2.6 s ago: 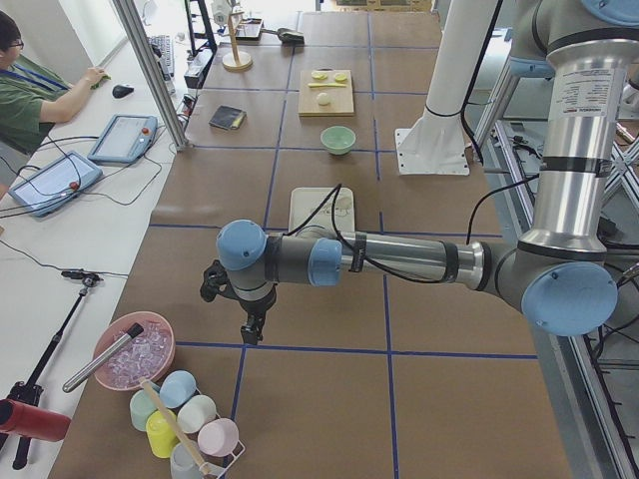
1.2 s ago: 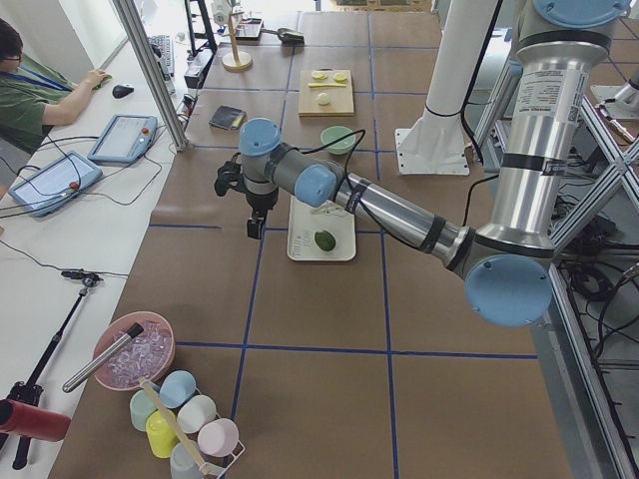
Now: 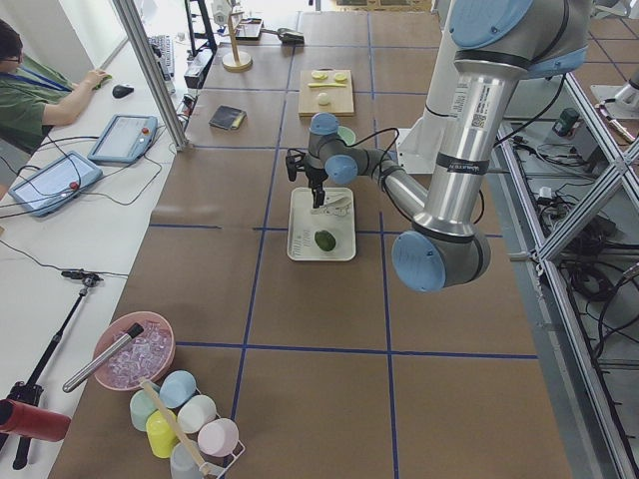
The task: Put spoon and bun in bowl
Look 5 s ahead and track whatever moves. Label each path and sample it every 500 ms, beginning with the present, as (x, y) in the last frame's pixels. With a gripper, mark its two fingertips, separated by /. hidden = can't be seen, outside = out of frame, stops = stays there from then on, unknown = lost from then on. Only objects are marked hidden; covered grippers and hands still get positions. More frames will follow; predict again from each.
robot's left gripper: (316, 208)/(312, 189) (322, 214)/(317, 198) (323, 215)/(319, 201) (323, 214)/(319, 202) (322, 210)/(321, 207) (320, 199)/(319, 196) (298, 167)/(297, 163) (291, 152)/(290, 149) (295, 148)/(293, 144) (298, 144)/(296, 141) (298, 143)/(296, 139)
robot's right gripper: (311, 5)/outside (307, 11)/(309, 5) (303, 16)/(307, 10) (302, 17)/(306, 11) (301, 20)/(305, 15) (299, 31)/(303, 25) (302, 61)/(305, 53) (314, 89)/(317, 79) (319, 98)/(321, 87) (321, 100)/(322, 90) (322, 98)/(322, 96)

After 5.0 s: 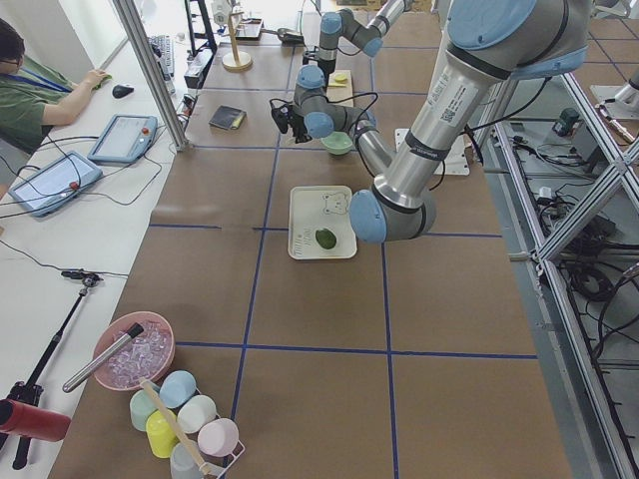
white bun: hidden hidden hidden hidden hidden hidden hidden (336, 114) (341, 132) (343, 145) (343, 145)
robot's left gripper: (298, 142)/(296, 139) (305, 137)/(303, 134) (315, 138)/(313, 135) (322, 142)/(315, 130) (313, 143)/(306, 123) (286, 160)/(284, 140) (264, 186)/(267, 167) (248, 207)/(257, 188) (232, 244)/(247, 224) (244, 302)/(259, 274) (272, 329)/(283, 296)
robot's right gripper: (322, 97)/(322, 96) (318, 92)/(318, 91) (313, 88)/(313, 87) (311, 88)/(311, 87) (310, 91)/(310, 91) (326, 110)/(326, 109) (337, 121)/(337, 120) (336, 121)/(337, 116) (326, 107)/(328, 100) (314, 76)/(315, 67) (306, 49)/(305, 40)

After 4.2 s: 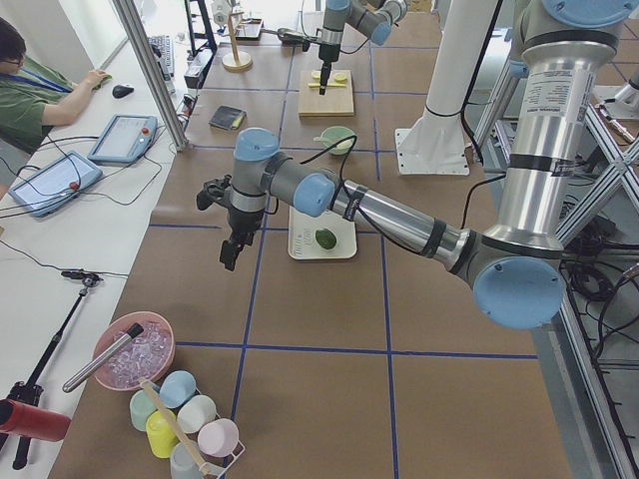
robot's left gripper: (230, 267)/(248, 245) (260, 321)/(273, 290) (274, 331)/(284, 298) (276, 335)/(285, 301) (276, 336)/(285, 302) (281, 343)/(289, 308) (284, 350)/(291, 315) (283, 357)/(288, 320) stops
robot's right gripper: (321, 94)/(323, 86) (310, 64)/(310, 55) (304, 39)/(302, 30) (306, 17)/(303, 10) (312, 6)/outside (316, 7)/outside stops

